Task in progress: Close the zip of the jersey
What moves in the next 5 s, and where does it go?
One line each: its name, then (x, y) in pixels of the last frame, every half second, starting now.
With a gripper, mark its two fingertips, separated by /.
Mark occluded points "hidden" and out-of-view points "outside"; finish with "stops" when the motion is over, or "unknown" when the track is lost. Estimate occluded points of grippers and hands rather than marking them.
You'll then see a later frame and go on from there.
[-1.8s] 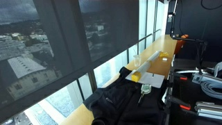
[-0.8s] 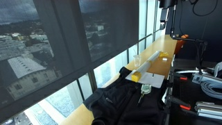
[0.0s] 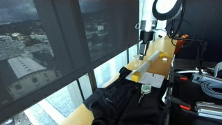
gripper: (144, 56)/(141, 60) (140, 69)/(137, 74) (139, 77)/(135, 82) (137, 80)/(133, 85) (137, 82)/(133, 88) (138, 83)/(134, 88) (139, 84)/(135, 90) (138, 86)/(136, 89) (136, 87)/(135, 87) (136, 87)/(135, 88) (137, 93)/(137, 93)

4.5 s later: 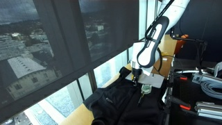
dark pen: (141, 99) (142, 97) (142, 96) (143, 94) (147, 97) (152, 98) (153, 99) (153, 99) (153, 100) stops
gripper: (136, 87)/(135, 88) (137, 92)/(137, 93) (134, 93)/(134, 93) (131, 93)/(131, 94) (130, 99)/(130, 100) (131, 103)/(131, 104) (128, 112)/(128, 113) (127, 120)/(128, 121) outside outside outside

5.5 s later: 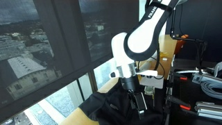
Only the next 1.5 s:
gripper: (134, 109)/(142, 119) (139, 84)/(145, 92) (136, 64)/(139, 70) (137, 54)/(139, 59)

